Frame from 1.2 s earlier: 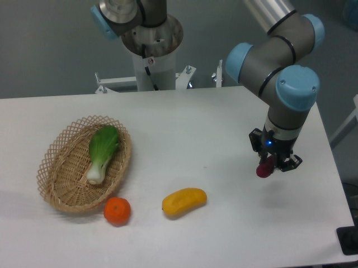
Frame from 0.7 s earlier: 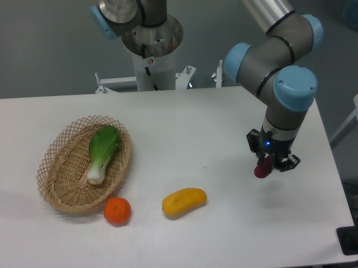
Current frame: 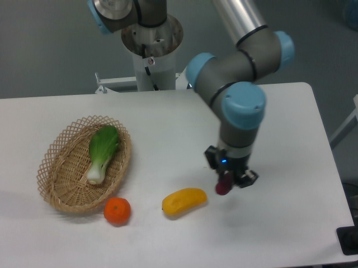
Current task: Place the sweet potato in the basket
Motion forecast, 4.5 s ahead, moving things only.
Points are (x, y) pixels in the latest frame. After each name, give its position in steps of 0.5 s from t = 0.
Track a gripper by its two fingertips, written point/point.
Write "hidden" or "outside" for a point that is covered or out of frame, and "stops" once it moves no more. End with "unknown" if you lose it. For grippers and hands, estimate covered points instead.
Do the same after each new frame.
purple sweet potato: (227, 179) (176, 186) (127, 183) (93, 178) (78, 176) (74, 171) (73, 165) stops
gripper: (228, 184)/(225, 182) (173, 194)/(170, 192) (119, 188)/(117, 186) (86, 182)/(85, 179) (71, 181)/(69, 177) (72, 190)/(61, 163) (68, 196)/(57, 171) (105, 202)/(89, 178) (179, 202)/(156, 181) (232, 191)/(207, 170)

